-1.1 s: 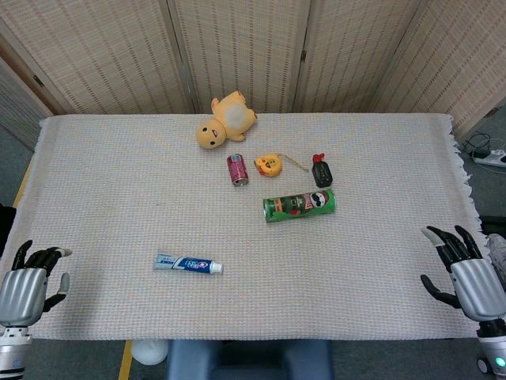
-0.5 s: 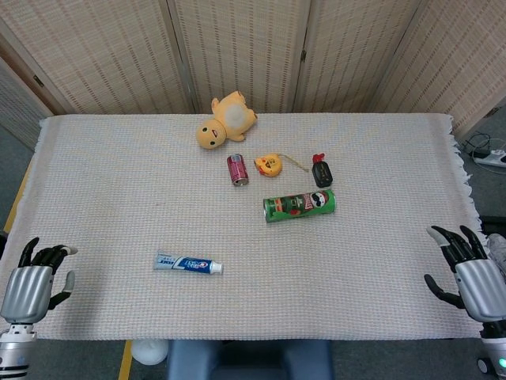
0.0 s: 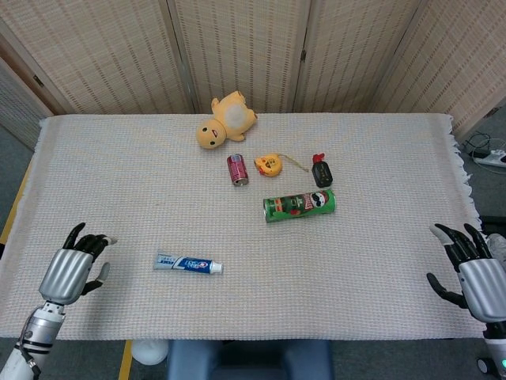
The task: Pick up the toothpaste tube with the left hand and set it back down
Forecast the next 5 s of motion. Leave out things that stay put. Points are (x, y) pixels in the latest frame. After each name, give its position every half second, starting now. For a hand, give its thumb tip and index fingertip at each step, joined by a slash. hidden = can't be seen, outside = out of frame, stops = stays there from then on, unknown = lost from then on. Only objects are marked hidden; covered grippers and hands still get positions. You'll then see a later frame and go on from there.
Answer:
blue and white toothpaste tube: (187, 264) (187, 264) (187, 264) (187, 264) (188, 264) (190, 261) (197, 250) (212, 249) (216, 250) (218, 254) (218, 256)
left robot hand: (107, 264)/(116, 241) (149, 266)/(163, 234) (170, 276)/(188, 246) (182, 276)/(195, 250) (185, 274)/(195, 252) (191, 269)/(195, 252) (198, 257)/(205, 240) (214, 256)/(221, 237) (218, 257)/(225, 238) (220, 261)/(227, 242) (220, 264)/(227, 244)
right robot hand: (429, 274)/(430, 227) (429, 275)/(432, 228) (429, 275)/(432, 228) (430, 276)/(432, 229) (430, 276)/(432, 230) (428, 275)/(429, 230) (395, 268)/(389, 223) (323, 260)/(306, 218) (281, 260)/(259, 222) (263, 260)/(239, 221) (256, 258)/(231, 219)

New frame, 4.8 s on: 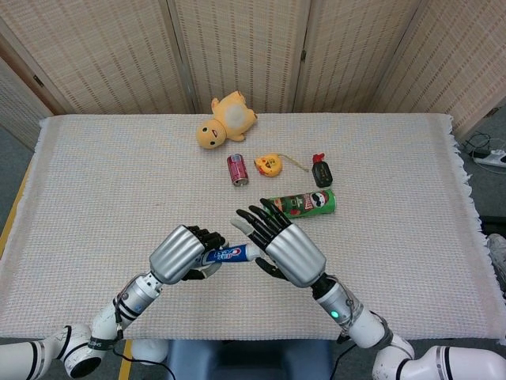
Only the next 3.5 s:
blue and white toothpaste tube: (219, 256) (217, 256) (214, 257) (213, 257) (194, 247) (185, 243) stops
left robot hand: (221, 264)/(228, 244) (220, 265)/(227, 245) (217, 265)/(226, 249) (217, 264)/(225, 249) (192, 256)/(202, 238) (177, 251)/(189, 226) (145, 247)/(155, 215) (106, 244)/(108, 211)
right robot hand: (256, 259)/(231, 221) (256, 256)/(232, 215) (259, 250)/(235, 211) (247, 256)/(221, 222) (300, 250)/(283, 210) (338, 248)/(327, 205) (373, 254)/(367, 209) (402, 263)/(398, 216)

